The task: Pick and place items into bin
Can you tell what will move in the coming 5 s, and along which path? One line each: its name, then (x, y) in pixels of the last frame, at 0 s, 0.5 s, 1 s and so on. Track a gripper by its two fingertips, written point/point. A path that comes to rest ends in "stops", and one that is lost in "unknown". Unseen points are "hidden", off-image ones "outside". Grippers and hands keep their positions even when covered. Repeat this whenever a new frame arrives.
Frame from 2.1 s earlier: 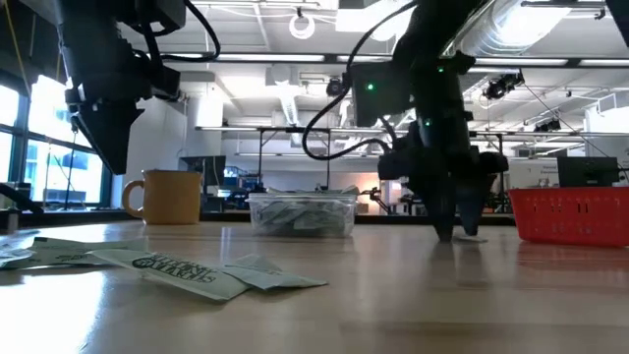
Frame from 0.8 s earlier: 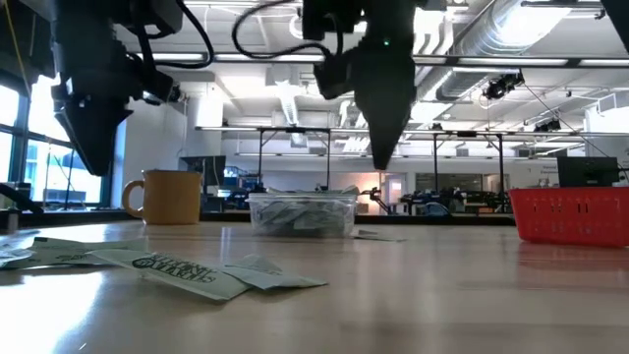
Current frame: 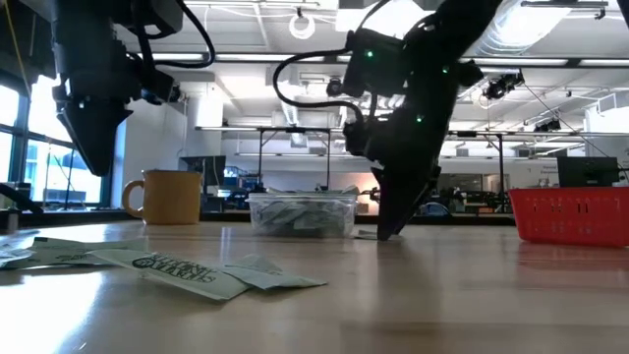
pale green sweetener packet: (377, 237) (413, 234) (363, 215) (313, 197) stops
pale green sweetener packet: (12, 256) (12, 256) (12, 256) (12, 256) (12, 256) (12, 256) hidden (160, 141) (276, 181) (282, 198) (282, 198)
robot's left gripper: (100, 174)/(105, 176) (100, 174)/(105, 176) (118, 174)/(122, 174) (85, 172)/(86, 162) (4, 109)/outside (8, 230)/outside outside (47, 161)/(46, 161) (265, 188)/(265, 188) (274, 183)/(276, 182) (191, 95)/(192, 85)
robot's right gripper: (382, 241)/(390, 238) (413, 240)/(414, 240) (310, 174)/(311, 174) (316, 144)/(323, 149) (406, 174)/(382, 176) (420, 143)/(407, 151) (408, 140)/(403, 150) (427, 143)/(423, 151) (481, 132)/(482, 140) (391, 113)/(405, 133) (344, 152)/(349, 156)

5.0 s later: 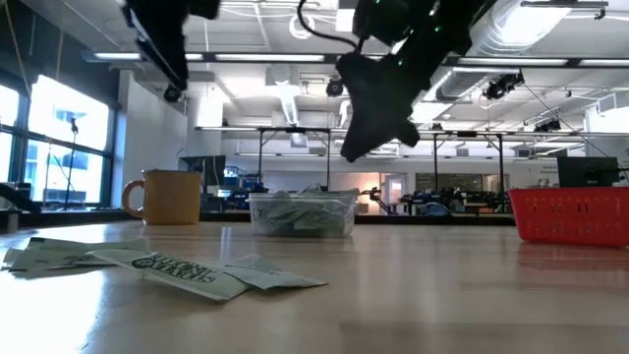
pale green sweetener packet: (313, 197) (313, 197) (307, 196) (307, 196) (307, 196) (307, 196) (307, 196) (307, 197) (308, 202) (305, 206) (305, 207)
pale green sweetener packet: (71, 256) (71, 256) (71, 256) (71, 256) (71, 256) (86, 248) (183, 195) (287, 150) (285, 191) (279, 196) (277, 196)
pale green sweetener packet: (86, 245) (86, 245) (86, 245) (86, 245) (87, 245) (95, 246) (115, 247) stops
robot's left gripper: (191, 95)/(192, 85) (156, 84)/(162, 72) (169, 77)/(175, 64) (110, 152)/(115, 139) (77, 207)/(91, 184) (67, 269)/(76, 270) (178, 193)/(179, 193) (295, 156)/(295, 156) (278, 212)/(279, 212) (272, 154)/(277, 151) (154, 184)/(149, 176)
robot's right gripper: (344, 152)/(349, 156) (340, 190)/(341, 190) (321, 181)/(322, 181) (424, 175)/(416, 175) (559, 213)/(509, 205) (568, 216)/(522, 207) (549, 211)/(514, 202) (523, 144)/(520, 147) (519, 148)/(520, 151) (513, 152)/(511, 152) (505, 155)/(497, 152)

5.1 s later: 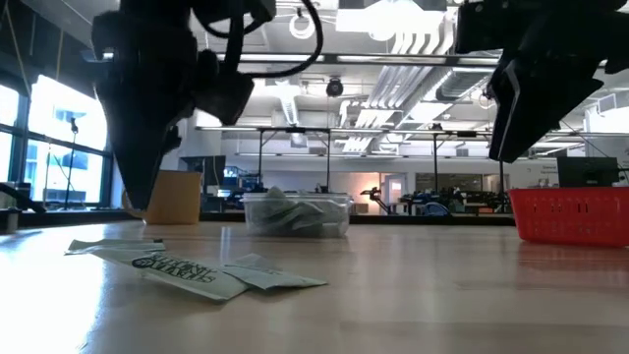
pale green sweetener packet: (115, 247) (134, 233) (219, 165) (277, 146) (293, 200) hidden hidden hidden hidden (293, 200) (293, 200)
pale green sweetener packet: (173, 272) (173, 272) (173, 272) (173, 272) (173, 272) (173, 272) (210, 266) (237, 258) (234, 251) (231, 246) (235, 245)
pale green sweetener packet: (268, 275) (268, 275) (268, 275) (268, 275) (268, 275) (268, 275) (289, 267) (305, 243) (307, 212) (308, 188) (308, 188)
robot's left gripper: (140, 205)/(137, 196) (118, 250)/(116, 253) (182, 207)/(182, 207) (280, 165)/(280, 165) (237, 124)/(234, 112) (108, 104)/(85, 84) (62, 108)/(28, 93) (82, 106)/(63, 93) (96, 102)/(86, 87) (141, 138)/(126, 128) (215, 226)/(200, 214)
robot's right gripper: (504, 157)/(494, 154) (498, 159)/(487, 158) (469, 135)/(465, 147) (494, 116)/(496, 134) (456, 141)/(436, 169) (310, 245)/(349, 240) (295, 299)/(314, 286) (299, 157)/(300, 157) (309, 160)/(309, 160) (321, 146)/(324, 147) (443, 131)/(443, 135)

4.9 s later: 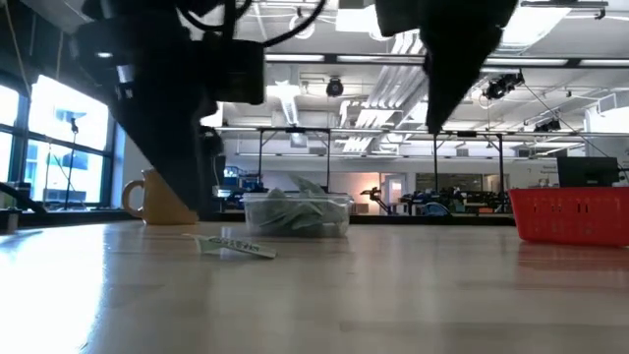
pale green sweetener packet: (231, 246) (254, 243) (271, 224) (288, 206) (299, 195) stops
robot's left gripper: (203, 219)/(190, 209) (244, 253)/(237, 257) (315, 82)/(315, 82) (293, 185)/(294, 184) (262, 74)/(265, 46) outside (149, 13)/outside (155, 97)/(145, 70) (156, 126)/(150, 111) (159, 131)/(155, 114) (157, 135)/(154, 119)
robot's right gripper: (430, 125)/(430, 130) (464, 158)/(464, 155) (476, 101)/(483, 105) (483, 126)/(488, 130) outside/(468, 17) outside (484, 6)/(480, 30) (470, 58)/(462, 79) (481, 93)/(469, 107) (482, 107)/(475, 121) (476, 117)/(474, 134)

